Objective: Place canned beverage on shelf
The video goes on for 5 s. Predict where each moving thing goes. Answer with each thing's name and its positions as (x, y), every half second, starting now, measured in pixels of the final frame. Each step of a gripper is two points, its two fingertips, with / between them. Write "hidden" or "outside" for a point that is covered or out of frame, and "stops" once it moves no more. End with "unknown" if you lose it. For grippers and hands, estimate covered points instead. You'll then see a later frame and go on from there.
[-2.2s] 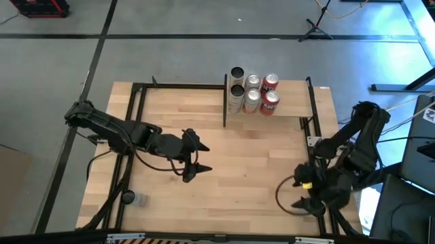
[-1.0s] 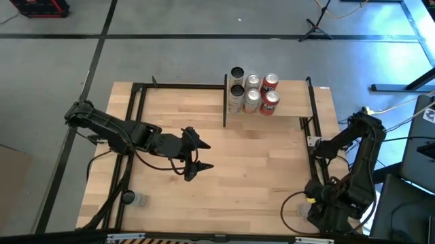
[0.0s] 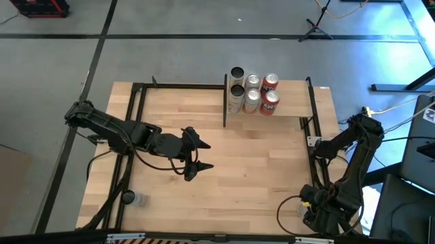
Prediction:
slim silver can with black lid: (309, 212) (302, 210) (282, 197) (267, 173) (262, 169) (262, 170) stops
robot's left gripper: (211, 148)/(213, 165) (211, 148)/(213, 165) (211, 148)/(213, 165) (211, 148)/(213, 165) (211, 148)/(214, 165) (211, 148)/(213, 165) (211, 148)/(214, 165) (212, 147)/(214, 165) (228, 150)/(233, 167) (240, 160)/(244, 175) (248, 166)/(253, 180)
robot's right gripper: (311, 216)/(321, 201) (312, 211)/(316, 201) (288, 198)/(288, 187) (273, 178)/(271, 167) (269, 176)/(266, 166) (268, 178)/(265, 165) (270, 177)/(266, 163) (276, 172)/(277, 157) (282, 169)/(287, 157) (279, 169)/(285, 157) (271, 167)/(278, 156)

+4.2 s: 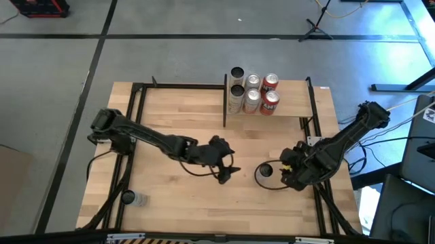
slim silver can with black lid: (263, 172) (263, 173) (262, 173) (261, 175) (260, 178) (260, 180) (259, 179) (257, 179) (256, 182) (253, 184) (253, 184)
robot's left gripper: (234, 153)/(239, 169) (241, 164)/(245, 179) (249, 165)/(254, 179) (249, 161)/(255, 173) (249, 161)/(255, 172) (242, 162)/(247, 176) (247, 176)/(251, 191) (247, 168)/(253, 181) (244, 163)/(250, 175) (239, 160)/(246, 173) (239, 178)/(242, 194)
robot's right gripper: (281, 169)/(286, 157) (276, 168)/(282, 157) (271, 168)/(277, 157) (269, 172)/(275, 160) (266, 182)/(269, 170) (270, 186)/(272, 173) (266, 173)/(271, 161) (264, 175)/(269, 163) (266, 182)/(269, 170) (263, 188)/(265, 176) (263, 181)/(266, 169)

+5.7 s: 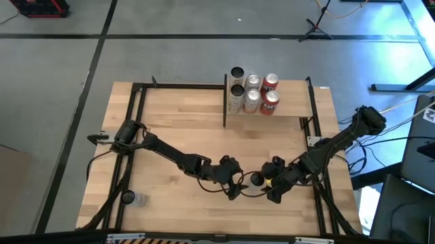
slim silver can with black lid: (255, 182) (255, 182) (255, 182) (255, 182) (255, 182) (255, 181) (255, 180) (266, 171) (281, 150) (298, 125) (297, 109)
robot's left gripper: (243, 171)/(248, 186) (237, 174)/(239, 189) (227, 165)/(229, 181) (225, 166)/(228, 182) (225, 168)/(227, 184) (224, 168)/(226, 184) (224, 168)/(226, 184) (223, 169)/(224, 185) (219, 163)/(220, 180) (208, 146)/(209, 163) (204, 128)/(202, 144)
robot's right gripper: (261, 190)/(264, 177) (271, 192)/(273, 179) (267, 183)/(266, 170) (257, 186)/(257, 171) (254, 187)/(255, 173) (255, 186)/(255, 172) (255, 185)/(255, 175) (265, 175)/(266, 166) (280, 154)/(282, 143) (297, 128)/(301, 118) (302, 106)/(309, 98)

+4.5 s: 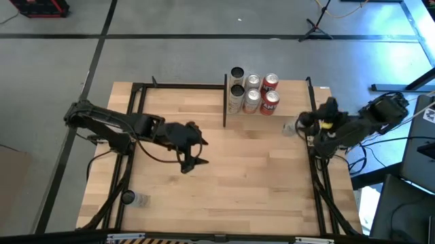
slim silver can with black lid: (298, 125) (297, 109) (296, 94) (291, 85) (287, 89) stops
robot's left gripper: (208, 146)/(209, 163) (204, 128)/(202, 144) (204, 119)/(204, 134) (205, 116)/(205, 132) (205, 116)/(205, 132) (205, 116)/(205, 132) (205, 115)/(205, 130) (205, 113)/(206, 129) (205, 120)/(205, 137) (193, 140)/(195, 156) (148, 173)/(155, 187)
robot's right gripper: (297, 128)/(301, 118) (302, 106)/(309, 98) (296, 95)/(302, 87) (291, 85)/(296, 77) (287, 88)/(291, 82) (285, 88)/(288, 81) (285, 86)/(291, 75) (293, 73)/(300, 61) (279, 98)/(282, 85) (266, 138)/(266, 121) (253, 177)/(250, 158)

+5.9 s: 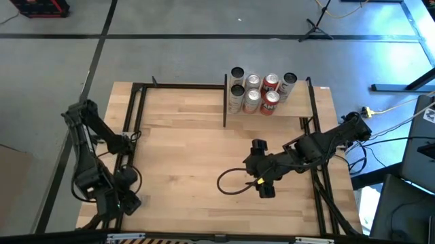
slim silver can with black lid: hidden (135, 199) (147, 200) (174, 195) (205, 186) (211, 184) (211, 184) (210, 184) (219, 174) (245, 150) (279, 119)
robot's left gripper: (121, 193)/(133, 204) (123, 192)/(136, 204) (130, 194)/(137, 203) (165, 186)/(168, 197) (198, 177)/(198, 191) (202, 175)/(200, 189) (204, 173)/(202, 187) (206, 173)/(204, 188) (207, 171)/(204, 188) (192, 151)/(193, 170) (191, 143)/(194, 161)
robot's right gripper: (246, 182)/(244, 163) (246, 182)/(244, 163) (246, 181)/(245, 163) (253, 194)/(249, 175) (241, 189)/(238, 168) (218, 201)/(215, 182) (215, 189)/(213, 171) (212, 194)/(211, 177) (212, 191)/(210, 178) (244, 160)/(243, 147) (275, 126)/(278, 116)

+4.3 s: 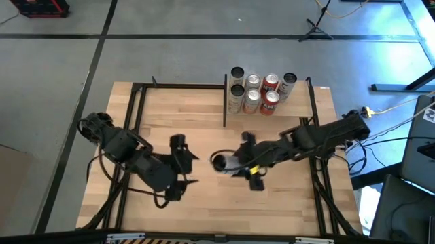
slim silver can with black lid: (228, 164) (268, 131) (291, 106) (293, 101) (289, 99) (288, 97) (287, 96) (287, 97) (288, 98) stops
robot's left gripper: (199, 162)/(198, 181) (190, 147)/(193, 165) (192, 139)/(196, 157) (195, 131)/(199, 149) (196, 128)/(200, 145) (197, 124)/(201, 141) stops
robot's right gripper: (231, 174)/(230, 161) (264, 140)/(265, 128) (285, 113)/(290, 105) (283, 109)/(288, 103) (282, 104)/(288, 98) (282, 101)/(288, 96) (280, 100)/(285, 94) (279, 101)/(285, 95) (277, 103)/(285, 95) (279, 101)/(287, 92) (280, 98)/(289, 90)

